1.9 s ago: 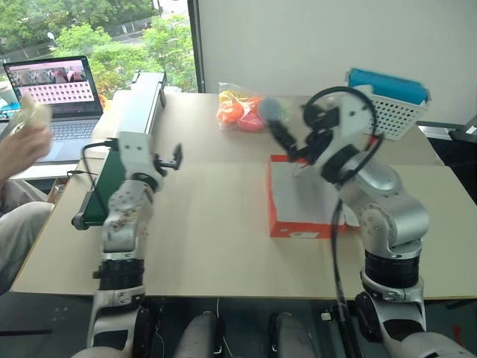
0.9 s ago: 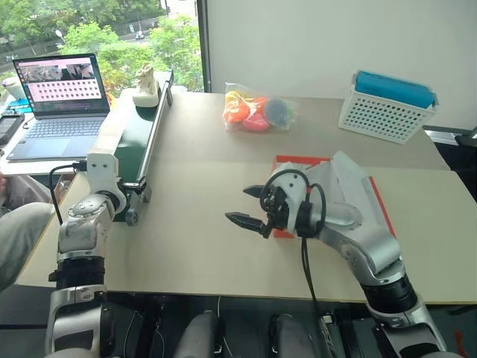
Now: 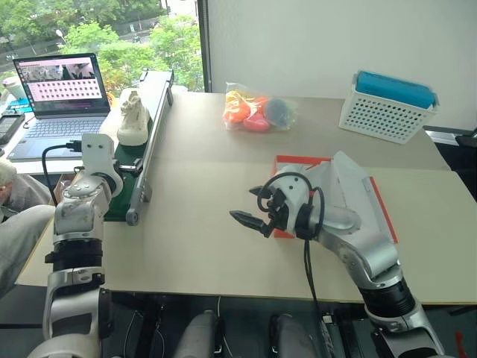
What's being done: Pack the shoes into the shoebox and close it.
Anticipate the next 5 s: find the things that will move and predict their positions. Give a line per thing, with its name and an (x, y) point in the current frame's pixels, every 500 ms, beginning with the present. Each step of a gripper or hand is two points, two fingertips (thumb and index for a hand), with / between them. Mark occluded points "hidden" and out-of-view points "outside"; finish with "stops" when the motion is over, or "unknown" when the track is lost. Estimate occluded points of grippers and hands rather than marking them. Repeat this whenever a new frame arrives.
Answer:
cream perforated shoe: (133, 119) (126, 144) (121, 168) (122, 174) (163, 153) (227, 157) (244, 158) (243, 157) (241, 156) (252, 150) (285, 139)
cream perforated shoe: (3, 175) (9, 180) (11, 181) (12, 180) (10, 180) hidden hidden hidden hidden hidden hidden
left gripper: (139, 160)/(98, 156) (138, 153)/(97, 149) (130, 157)/(106, 152) (126, 156)/(112, 152) (165, 130)/(148, 132) (232, 133)/(216, 135) (251, 133)/(234, 136) (251, 133)/(234, 135) (248, 132)/(232, 135) (251, 139)/(235, 140) (259, 155)/(245, 153)
right gripper: (230, 213)/(249, 190) (229, 214)/(249, 192) (231, 212)/(251, 192) (233, 212)/(254, 192) (245, 171)/(269, 166) (247, 142)/(263, 158) (256, 124)/(266, 151) (262, 125)/(266, 140) (259, 129)/(262, 137) (270, 128)/(274, 134) (305, 115)/(309, 121)
hand (seated person) on the left: (3, 186)/(11, 186) (11, 195)/(22, 188) (13, 195)/(25, 188) (13, 195)/(26, 187) (12, 195)/(24, 188) outside outside outside outside outside outside

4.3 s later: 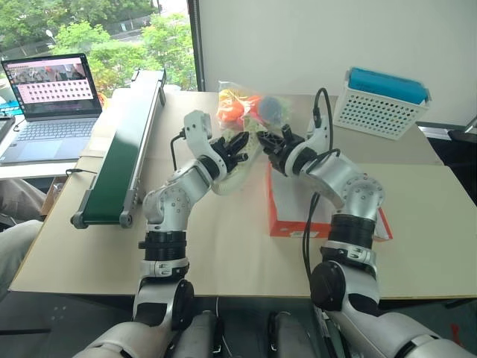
cream perforated shoe: (238, 155) (271, 143) (304, 131) (315, 160) (318, 183) (321, 205) hidden hidden hidden hidden hidden
cream perforated shoe: hidden hidden hidden hidden hidden hidden hidden (150, 78) (145, 92) (139, 110) (132, 133)
red shoebox with hinged lid: (307, 195) (307, 195) (307, 195) (311, 199) (319, 205) (326, 212) stops
left gripper: (248, 132)/(231, 135) (256, 149)/(241, 148) (264, 165)/(251, 161) (275, 187)/(265, 177) (278, 199)/(268, 186) (281, 212)/(272, 196) (232, 191)/(211, 180) (170, 165)/(135, 161) (147, 161)/(107, 157) (142, 163)/(103, 160) (142, 165)/(103, 161)
right gripper: (256, 133)/(260, 139) (291, 120)/(295, 127) (326, 107)/(330, 114) (324, 136)/(328, 140) (315, 164)/(319, 164) (306, 192)/(311, 189) (284, 196)/(295, 185) (254, 206)/(273, 186) (246, 212)/(266, 189) (245, 211)/(265, 189) (244, 209)/(265, 188)
hand (seated person) on the left: outside outside outside outside outside (2, 173)/(6, 166) (49, 124)/(51, 121) (106, 86)/(104, 71) outside outside outside

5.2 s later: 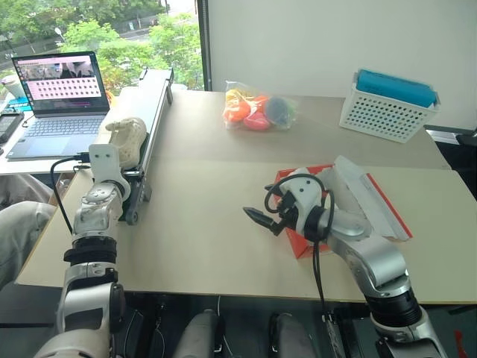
cream perforated shoe: hidden hidden hidden (313, 205) (314, 205) (316, 204) (317, 205) (321, 206) (322, 208) (321, 209) (322, 212)
cream perforated shoe: (129, 142) (173, 147) (216, 151) (253, 151) (278, 143) (302, 135) (314, 170) (314, 203) (311, 210) (305, 211) (306, 212)
left gripper: (142, 166)/(103, 162) (183, 168)/(150, 162) (224, 171)/(197, 163) (260, 169)/(237, 160) (262, 180)/(239, 168) (263, 192)/(241, 175) (268, 213)/(249, 189) (272, 226)/(256, 198) stops
right gripper: (243, 208)/(265, 187) (250, 183)/(267, 174) (258, 159)/(270, 162) (263, 138)/(271, 150) (289, 131)/(295, 141) (315, 124)/(320, 132) (321, 155)/(324, 160) (310, 188)/(314, 188) (297, 200)/(300, 195) (286, 210)/(284, 199) (291, 204)/(293, 198)

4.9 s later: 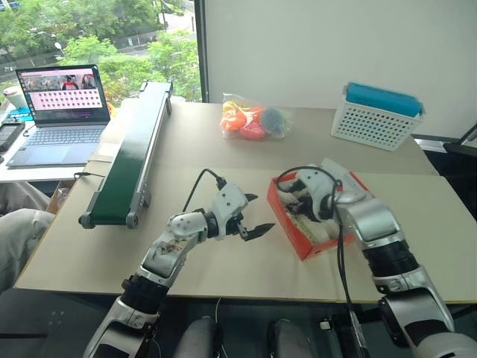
cream perforated shoe: (321, 211) (326, 213) (321, 220) (312, 222) (315, 224) (316, 224) (317, 224) (322, 223) (335, 218) stops
cream perforated shoe: (305, 213) (311, 210) (304, 219) (291, 224) (296, 227) (296, 227) (296, 226) (300, 225) (313, 220) stops
red shoebox with hinged lid: (320, 213) (322, 214) (318, 221) (311, 226) (313, 226) (315, 226) (317, 225) (322, 224) (331, 219) stops
right gripper: (287, 207)/(288, 200) (306, 192)/(309, 191) (297, 203)/(301, 202) (284, 209)/(288, 206) (288, 214)/(288, 205) (284, 217)/(286, 206) (281, 220)/(283, 207) (282, 221)/(285, 204) (297, 207)/(302, 195) (315, 186)/(320, 187) (326, 178)/(329, 183)

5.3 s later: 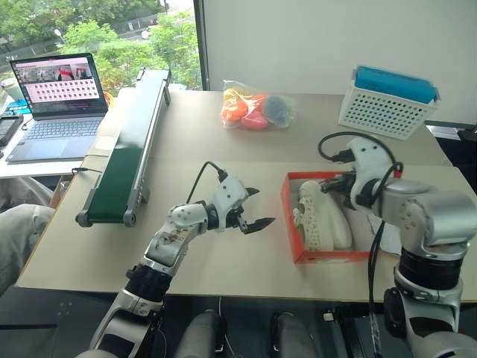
cream perforated shoe: (332, 216) (335, 219) (337, 221) (339, 221) (339, 221) (338, 221) (332, 211) (319, 195) (310, 188) (306, 186) (304, 183)
cream perforated shoe: (313, 217) (315, 220) (315, 224) (319, 225) (321, 227) (321, 227) (315, 219) (302, 202) (292, 194) (288, 192) (288, 191)
red shoebox with hinged lid: (329, 217) (332, 219) (335, 221) (338, 222) (340, 222) (339, 222) (333, 213) (320, 197) (312, 189) (308, 188) (306, 186)
left gripper: (275, 219)/(259, 191) (274, 217)/(258, 191) (272, 217)/(255, 190) (273, 217)/(257, 190) (286, 223)/(272, 191) (294, 229)/(283, 195) (294, 227)/(283, 193) (294, 224)/(282, 190) (294, 223)/(282, 188) (295, 221)/(284, 185) (297, 219)/(287, 180)
right gripper: (320, 184)/(323, 189) (304, 198)/(307, 200) (293, 203)/(296, 206) (303, 199)/(306, 202) (342, 195)/(344, 197) (384, 273)/(384, 265) (364, 268)/(370, 261) (320, 239)/(325, 236) (330, 223)/(335, 223) (358, 218)/(363, 218) (366, 219)/(371, 217)

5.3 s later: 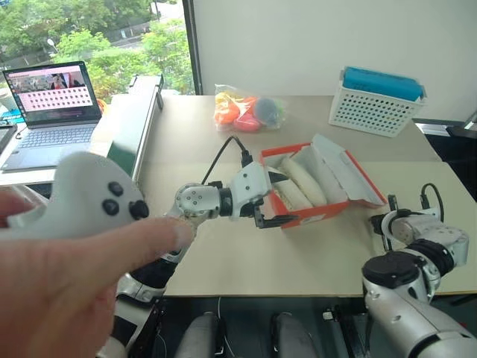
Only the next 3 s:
white VR controller: (81, 205) (82, 182) hidden hidden hidden hidden hidden
left gripper: (298, 217)/(288, 177) (301, 213)/(291, 175) (298, 211)/(288, 173) (290, 197)/(275, 161) (283, 189)/(265, 157) (264, 182)/(241, 157) (239, 172)/(211, 157)
right gripper: (371, 219)/(376, 217) (364, 208)/(369, 205) (387, 140)/(404, 138) (336, 150)/(345, 151) (300, 170)/(304, 170) (299, 172)/(303, 170) (314, 153)/(317, 159)
hand (operator) on the left: (191, 232)/(34, 205) (194, 207)/(45, 182) outside outside outside outside outside

